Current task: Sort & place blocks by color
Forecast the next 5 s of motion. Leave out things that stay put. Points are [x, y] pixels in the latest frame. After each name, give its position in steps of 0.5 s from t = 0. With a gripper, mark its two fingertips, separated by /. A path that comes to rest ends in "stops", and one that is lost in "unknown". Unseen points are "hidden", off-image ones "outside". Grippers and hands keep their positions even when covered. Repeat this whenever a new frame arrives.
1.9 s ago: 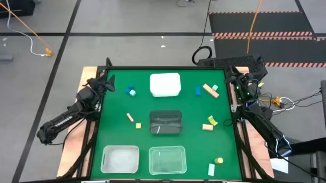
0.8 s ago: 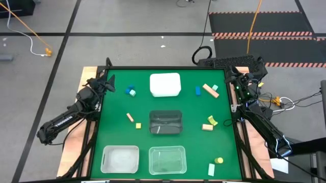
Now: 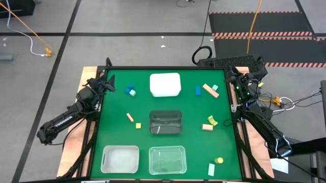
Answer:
robot's right gripper: [227, 67]/[231, 67] [227, 67]/[231, 67] [227, 67]/[231, 67] [227, 66]/[231, 66] [232, 63]/[235, 63] [236, 63]/[236, 62] [238, 54]/[241, 52] [226, 51]/[231, 48] [213, 53]/[216, 50] [205, 52]/[211, 49] [204, 71]/[210, 71]

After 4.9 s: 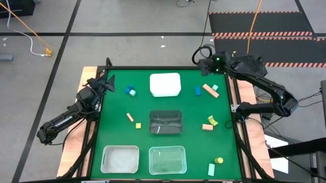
long wooden block: [211, 91] [211, 91] [211, 91] [211, 91] [211, 91] [209, 89] [203, 68] [195, 57] [185, 62] [174, 70] [167, 72]
robot's right gripper: [204, 68]/[210, 67] [203, 79]/[209, 77] [204, 84]/[210, 81] [204, 87]/[209, 84] [204, 90]/[209, 87] [205, 87]/[207, 86] [199, 59]/[202, 58] [198, 50]/[199, 49] [184, 58]/[185, 56] [173, 65]/[174, 64] [165, 68]/[167, 67]

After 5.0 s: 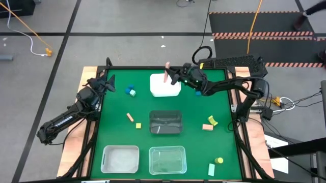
long wooden block: [167, 72] [169, 78] [169, 82] [170, 85] stops
blue rectangular block: [198, 91] [198, 91] [198, 91] [198, 91] [198, 91] [198, 91] [198, 91] [198, 91] [198, 91] [192, 80] [183, 65]
robot's right gripper: [165, 68]/[167, 67] [166, 73]/[168, 72] [166, 75]/[169, 73] [175, 70]/[181, 66] [188, 60]/[195, 56] [193, 78]/[201, 78] [191, 86]/[199, 86] [193, 90]/[200, 90] [197, 91]/[199, 91] [188, 77]/[191, 77] [181, 64]/[183, 64]

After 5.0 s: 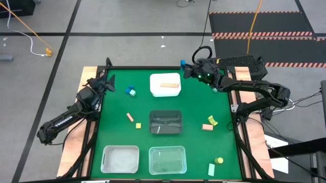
blue rectangular block: [183, 65] [174, 79] [171, 89] [169, 99] [171, 112] [171, 117] [171, 118] [169, 121] [167, 123] stops
robot's right gripper: [181, 64]/[183, 64] [173, 78]/[174, 77] [169, 96]/[170, 93] [168, 98]/[169, 96] [171, 116]/[171, 113] [170, 119]/[171, 117] [169, 118]/[171, 116] [168, 118]/[171, 113] [187, 118]/[190, 112] [205, 117]/[211, 113] [209, 119]/[215, 116]

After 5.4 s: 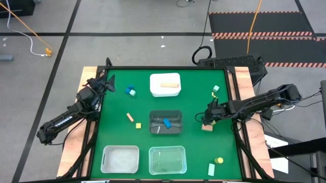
yellow arch block: [211, 120] [211, 119] [202, 111] [193, 103] [189, 98] [181, 107] [173, 127] [173, 144] [174, 156] [174, 156] [171, 157]
robot's right gripper: [208, 120]/[214, 118] [211, 119]/[212, 119] [194, 110]/[194, 110] [187, 96]/[187, 95] [187, 95]/[187, 94] [180, 104]/[180, 103] [168, 125]/[167, 123] [174, 148]/[174, 147] [171, 155]/[171, 154] [171, 156]/[171, 153] [172, 163]/[171, 157]

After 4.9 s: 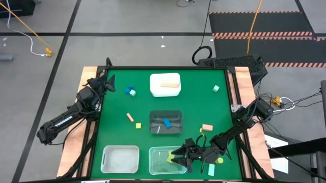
robot's right gripper: [171, 161]/[171, 154] [173, 159]/[172, 151] [182, 137]/[184, 130] [195, 130]/[199, 125] [200, 128]/[204, 123] [205, 118]/[212, 117] [207, 104]/[214, 104] [212, 89]/[219, 91] [212, 86]/[217, 89] [213, 86]/[219, 89] [215, 85]/[220, 86]

